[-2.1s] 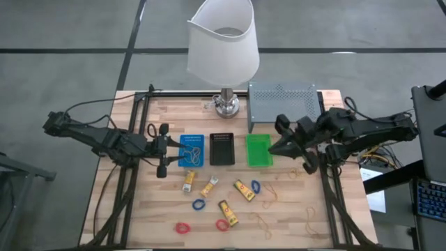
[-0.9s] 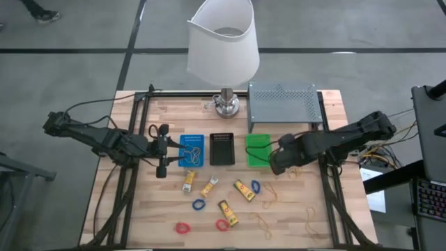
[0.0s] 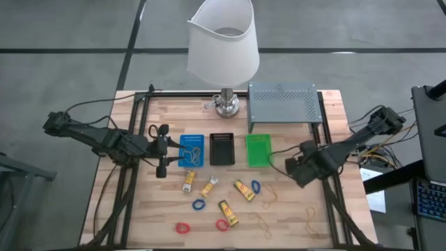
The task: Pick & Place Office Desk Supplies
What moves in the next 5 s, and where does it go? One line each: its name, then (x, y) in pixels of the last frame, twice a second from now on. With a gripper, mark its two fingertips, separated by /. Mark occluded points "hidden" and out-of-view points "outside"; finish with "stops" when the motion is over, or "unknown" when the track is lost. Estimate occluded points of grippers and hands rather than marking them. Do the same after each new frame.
robot's right gripper: (302, 162)/(303, 162) (298, 163)/(299, 163) (295, 165)/(301, 164) (294, 170)/(302, 169) (292, 173)/(299, 172) (292, 173)/(296, 173) (293, 174)/(294, 174) (294, 173)/(294, 173) (293, 166)/(293, 166) (278, 158)/(278, 158) (256, 151)/(256, 151)

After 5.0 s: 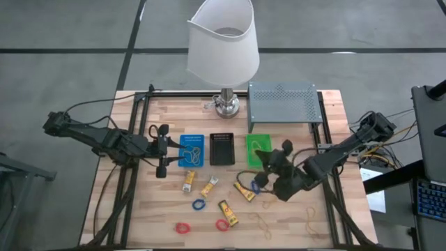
tan rubber band: (256, 148) (244, 153) (234, 154) (220, 157) (198, 153) (195, 153) (193, 154) stops
robot's right gripper: (256, 151)/(256, 151) (239, 152)/(239, 152) (235, 152)/(235, 152) (219, 154)/(219, 154) (201, 149)/(201, 149) (196, 150)/(196, 150) (195, 152)/(195, 152) (198, 155)/(198, 155) stops

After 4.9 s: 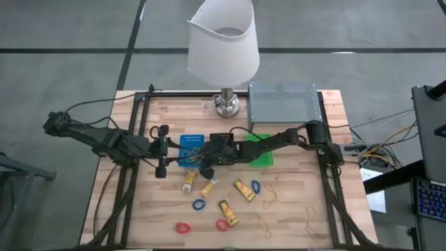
tan rubber band: (270, 195) (270, 195) (270, 195) hidden hidden hidden hidden hidden hidden hidden (257, 182)
robot's right gripper: (197, 157)/(198, 153) (219, 155)/(220, 151) (266, 161)/(269, 158) (279, 181)/(285, 178) (275, 195)/(280, 194) (274, 198)/(278, 197) (275, 198)/(277, 198) (277, 197)/(277, 197) (275, 195)/(275, 195) (270, 185)/(270, 185) (256, 176)/(256, 176)

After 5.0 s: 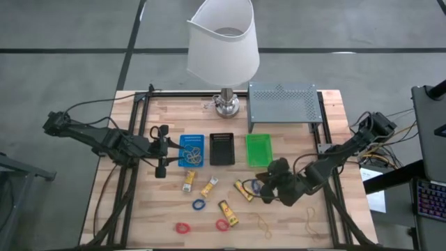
tan rubber band: (257, 182) (245, 176) (233, 170) (222, 164) (213, 159) (201, 154) (191, 151) stops
robot's right gripper: (256, 176)/(256, 176) (245, 171)/(245, 171) (230, 170)/(230, 169) (223, 156)/(223, 156) (215, 154)/(215, 154) (202, 145)/(202, 145) (190, 145)/(190, 145) (194, 146)/(194, 146) (197, 150)/(197, 150) stops

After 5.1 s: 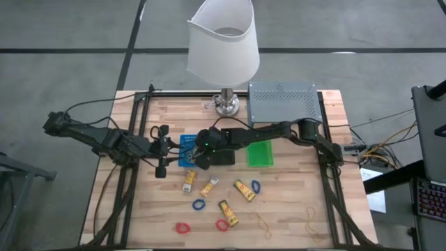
robot's right gripper: (198, 150)/(198, 150) (197, 151)/(199, 148) (197, 152)/(199, 147) (197, 149)/(198, 145) (198, 150)/(200, 145) (208, 146)/(208, 142) (231, 156)/(232, 151) (248, 174)/(248, 169) (249, 176)/(249, 172) (252, 184)/(253, 180) (246, 209)/(247, 206)

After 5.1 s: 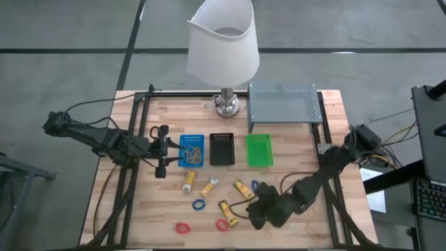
robot's right gripper: (247, 210)/(249, 207) (253, 221)/(257, 219) (260, 224)/(264, 221) (260, 221)/(264, 218) (258, 218)/(261, 216) (259, 219)/(262, 217) (261, 217)/(262, 217) (259, 213)/(259, 213) (251, 206)/(251, 206) (245, 190)/(245, 190) (243, 177)/(243, 177)

